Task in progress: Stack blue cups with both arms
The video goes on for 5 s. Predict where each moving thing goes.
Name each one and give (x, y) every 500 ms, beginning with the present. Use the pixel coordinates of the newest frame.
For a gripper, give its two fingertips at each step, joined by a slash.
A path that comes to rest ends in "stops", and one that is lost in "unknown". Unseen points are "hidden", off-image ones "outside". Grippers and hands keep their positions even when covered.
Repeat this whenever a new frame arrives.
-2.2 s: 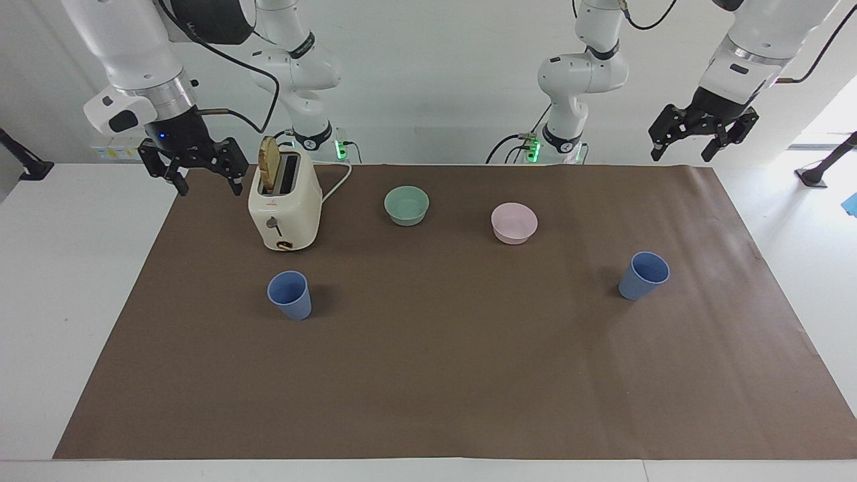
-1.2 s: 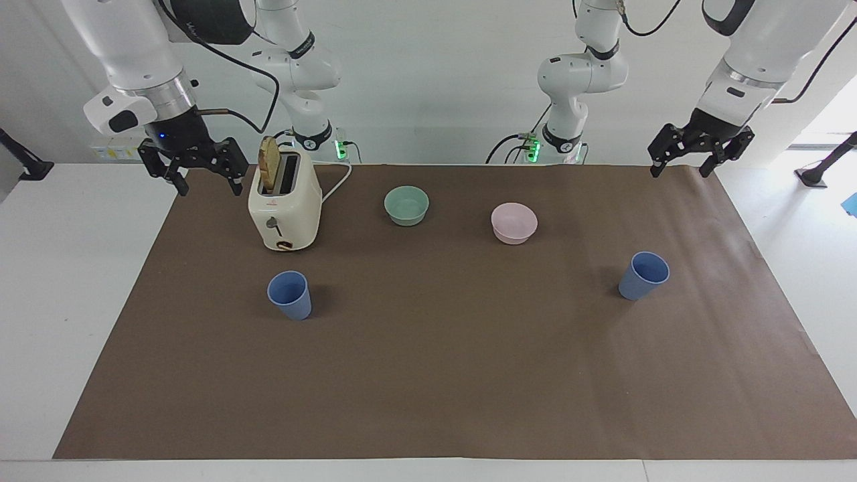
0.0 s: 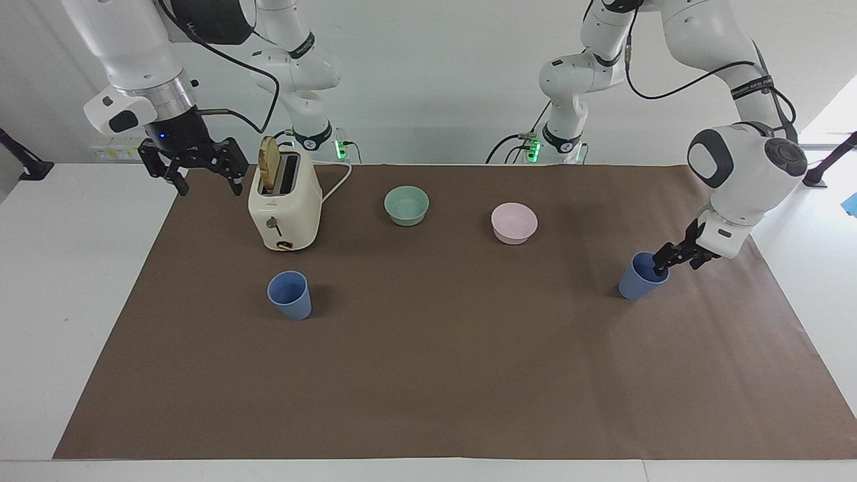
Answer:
blue cup: (644, 276) (644, 276) (656, 278) (623, 281) (531, 281) (481, 287) (463, 295) stops
robot's left gripper: (660, 274)/(694, 268) (657, 277)/(683, 272) (673, 277)/(675, 276) (669, 276)/(671, 275) (542, 273)/(544, 272) (493, 287)/(495, 286) (479, 291)/(480, 291) (472, 294)/(495, 290) (531, 279)/(570, 272) (614, 246)/(659, 243) (643, 217)/(690, 217)
robot's right gripper: (187, 192)/(237, 192) (187, 192)/(237, 192) (187, 192)/(237, 192) (187, 192)/(237, 192) (187, 192)/(237, 192) (187, 192)/(237, 192) (187, 192)/(237, 192) (187, 192)/(237, 192) (192, 198)/(242, 197) (211, 235)/(257, 234) (228, 277)/(271, 277)

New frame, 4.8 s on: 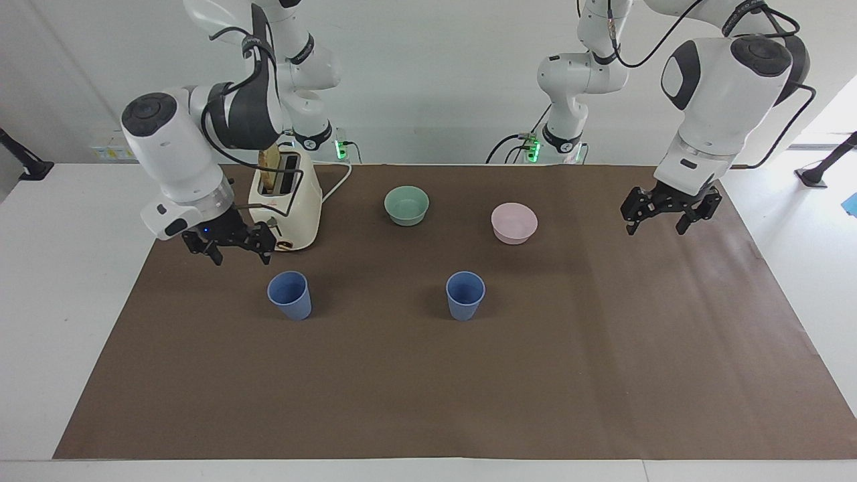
blue cup: (289, 295) (289, 295) (289, 295) (289, 295) (299, 294) (346, 283) (407, 271) (454, 257) (462, 257) (466, 266) (464, 271)
robot's left gripper: (634, 231)/(680, 230) (648, 195)/(696, 195) (647, 166)/(695, 167) (648, 156)/(697, 158) stops
robot's right gripper: (221, 262)/(265, 261) (236, 285)/(278, 284) (247, 290)/(287, 289) (258, 293)/(282, 293) (280, 291)/(283, 291) (326, 276)/(328, 276) (391, 264)/(393, 264) (434, 249)/(436, 249) (440, 253)/(442, 252) (444, 261)/(446, 260) (443, 269)/(446, 269)

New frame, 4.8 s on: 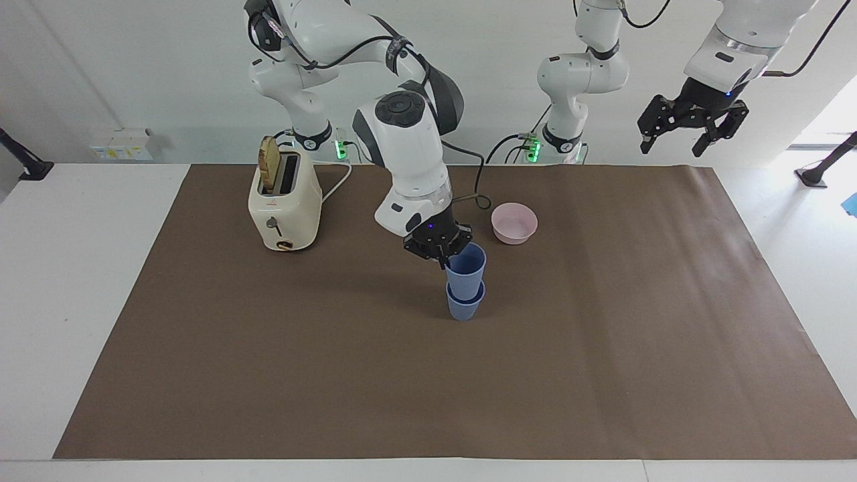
blue cup: (465, 270) (463, 273) (464, 280) (465, 287) stops
robot's right gripper: (443, 266)/(446, 266) (442, 270)/(445, 270) (445, 279)/(447, 278) (436, 280)/(456, 277) (404, 286)/(447, 281) (319, 273)/(365, 270) (259, 242)/(308, 241) (208, 221)/(259, 219) (184, 207)/(236, 204) stops

